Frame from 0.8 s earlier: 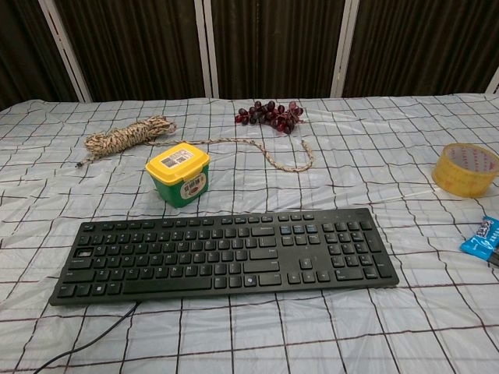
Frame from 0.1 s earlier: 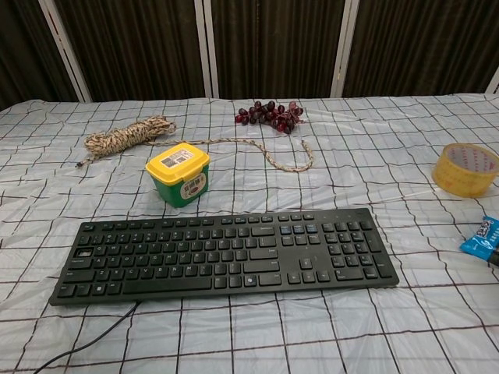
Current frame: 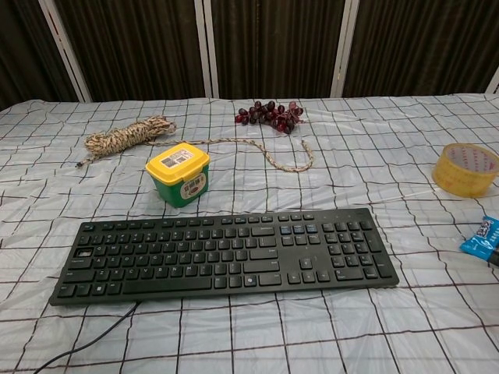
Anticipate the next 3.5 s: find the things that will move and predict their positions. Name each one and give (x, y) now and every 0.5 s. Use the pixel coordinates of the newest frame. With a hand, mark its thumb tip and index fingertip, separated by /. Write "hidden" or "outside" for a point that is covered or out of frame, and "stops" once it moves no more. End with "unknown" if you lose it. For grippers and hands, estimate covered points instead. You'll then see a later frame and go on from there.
five-fingered robot hand: outside (412, 203)/(368, 132) (376, 235)/(342, 196) (370, 249)/(338, 216) (356, 253)/(327, 221) (352, 259)/(327, 229) (348, 247)/(323, 215) (418, 173)/(384, 111)

